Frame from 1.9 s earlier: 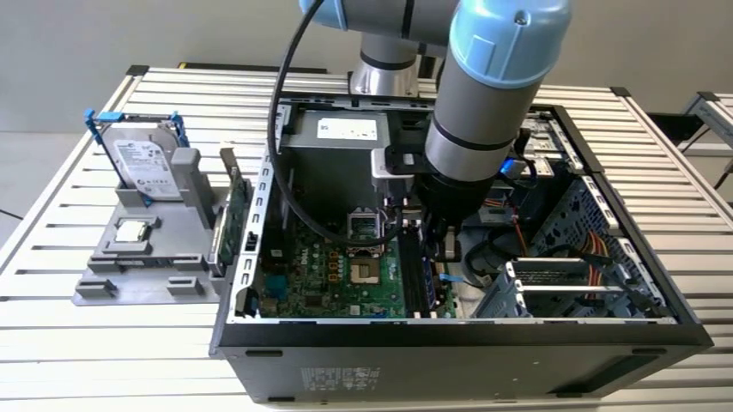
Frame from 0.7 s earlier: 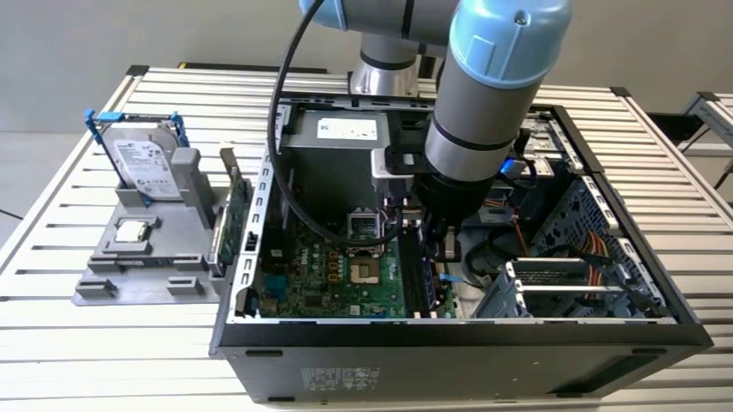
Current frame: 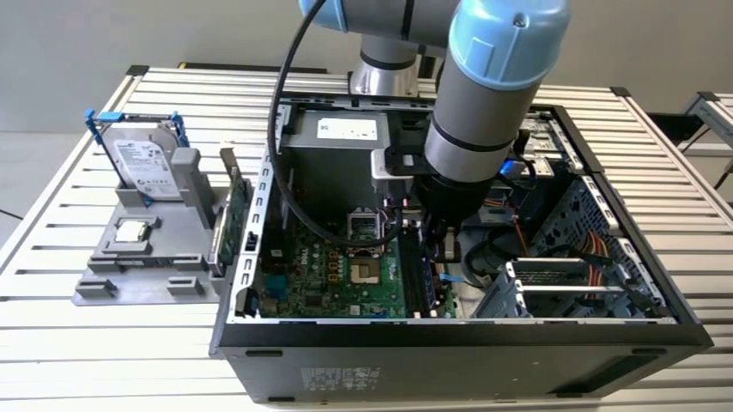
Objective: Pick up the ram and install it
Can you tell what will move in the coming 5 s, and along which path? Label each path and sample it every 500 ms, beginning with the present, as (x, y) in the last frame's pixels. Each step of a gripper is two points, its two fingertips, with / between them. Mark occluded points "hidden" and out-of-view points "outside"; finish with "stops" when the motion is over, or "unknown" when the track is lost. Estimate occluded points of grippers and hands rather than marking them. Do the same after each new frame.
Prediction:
gripper: (428, 254)/(428, 254) (428, 254)/(428, 254) (428, 254)/(428, 254) (427, 256)/(427, 256) (427, 256)/(427, 256) (428, 253)/(428, 253) (431, 244)/(431, 244) (435, 234)/(435, 234) (439, 223)/(439, 223) (443, 212)/(443, 212) (446, 202)/(446, 202)

